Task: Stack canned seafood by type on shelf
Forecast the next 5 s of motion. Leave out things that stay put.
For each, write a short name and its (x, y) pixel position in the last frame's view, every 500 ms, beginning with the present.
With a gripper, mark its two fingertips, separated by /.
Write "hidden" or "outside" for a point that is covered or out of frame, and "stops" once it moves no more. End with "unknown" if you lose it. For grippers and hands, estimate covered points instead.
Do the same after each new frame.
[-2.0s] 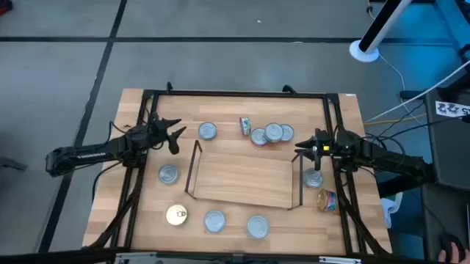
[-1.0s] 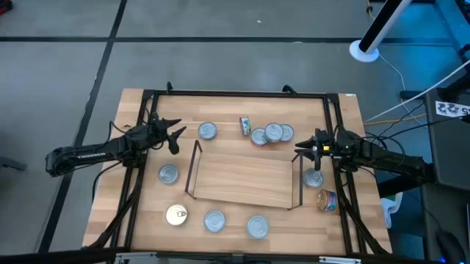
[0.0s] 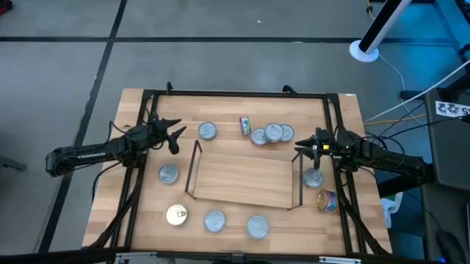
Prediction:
robot's right gripper: (294, 148)/(295, 143) (295, 140)/(298, 133) (295, 130)/(300, 123) (296, 117)/(304, 112) (281, 113)/(288, 108) (278, 123)/(283, 117) (280, 127)/(284, 119) (281, 130)/(285, 122) stops

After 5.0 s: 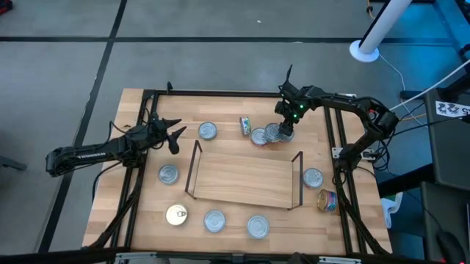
silver-topped seafood can: (273, 133) (272, 133) (269, 135) (272, 137) (271, 138) (269, 142) (269, 152) (270, 159) (272, 166) (273, 173) (274, 175)
robot's right gripper: (280, 132)/(283, 125) (279, 133)/(282, 128) (277, 130)/(277, 129) (276, 128)/(276, 128) (274, 130)/(274, 130) (272, 132)/(272, 132) (271, 140)/(271, 140) (272, 156)/(272, 156) (273, 164)/(273, 164) stops

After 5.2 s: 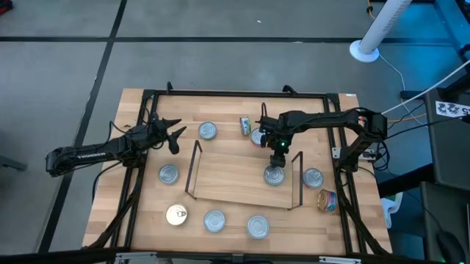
green-labelled seafood can: (245, 126) (245, 126) (245, 126) (245, 126) (245, 126) (245, 126) hidden hidden (239, 130) (232, 130) (225, 152)
robot's right gripper: (273, 168)/(274, 161) (273, 167)/(275, 160) (250, 147)/(253, 138) (244, 133)/(251, 125) (240, 128)/(248, 122) (242, 124)/(251, 118) (243, 125)/(252, 121) (243, 129)/(250, 125) (241, 135)/(244, 132) (234, 131)/(237, 130) (230, 153)/(231, 150)

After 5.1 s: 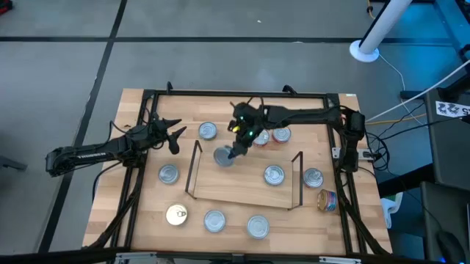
green-labelled seafood can: (224, 156) (219, 160) (214, 163) (210, 165) (211, 164) stops
robot's right gripper: (229, 157)/(230, 154) (219, 170)/(219, 166) (217, 172)/(218, 168) (216, 168)/(218, 163) (217, 168)/(220, 161) (219, 160)/(222, 153) (220, 152)/(224, 145) (218, 135)/(222, 127) (218, 125)/(223, 117) (216, 123)/(224, 117) (215, 129)/(222, 123)

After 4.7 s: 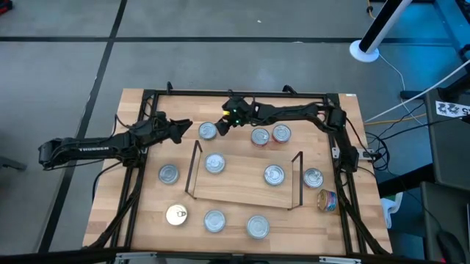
silver-topped seafood can: (208, 131) (208, 131) (208, 131) (208, 131) (208, 131) (208, 131) (208, 131) (209, 132) (210, 133) (212, 132) (218, 130)
robot's left gripper: (190, 120)/(193, 122) (190, 121)/(193, 123) (190, 120)/(193, 123) (195, 114)/(199, 117) (195, 119)/(201, 122) (195, 128)/(201, 129) (198, 130)/(203, 131) (200, 130)/(201, 131) (204, 129)/(204, 129) (206, 127)/(206, 127) (213, 125)/(213, 125)
robot's right gripper: (215, 124)/(222, 118) (215, 130)/(222, 124) (213, 130)/(220, 124) (225, 127)/(231, 119) (245, 122)/(250, 111) (253, 122)/(257, 110) (253, 122)/(256, 110) (253, 122)/(256, 110) (250, 124)/(254, 113) (238, 133)/(242, 123) (236, 136)/(241, 127)

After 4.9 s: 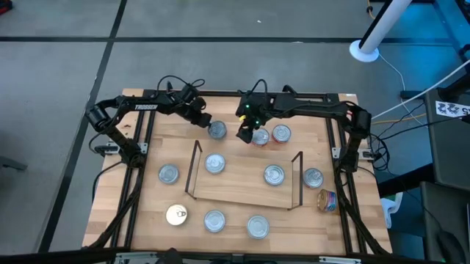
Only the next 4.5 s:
silver-topped seafood can: (217, 130) (222, 129) (224, 127) (225, 127) (225, 127) (225, 126) (232, 131) (248, 137) (266, 149) (274, 167)
robot's left gripper: (211, 125)/(211, 125) (215, 123)/(215, 123) (218, 121)/(218, 121) stops
robot's right gripper: (237, 136)/(241, 127) (234, 126)/(240, 121) (233, 128)/(240, 128) (229, 126)/(235, 127) (227, 125)/(234, 127) (225, 128)/(230, 129) (229, 132)/(231, 133) (251, 139)/(253, 139) (275, 148)/(275, 146) (280, 170)/(277, 167)

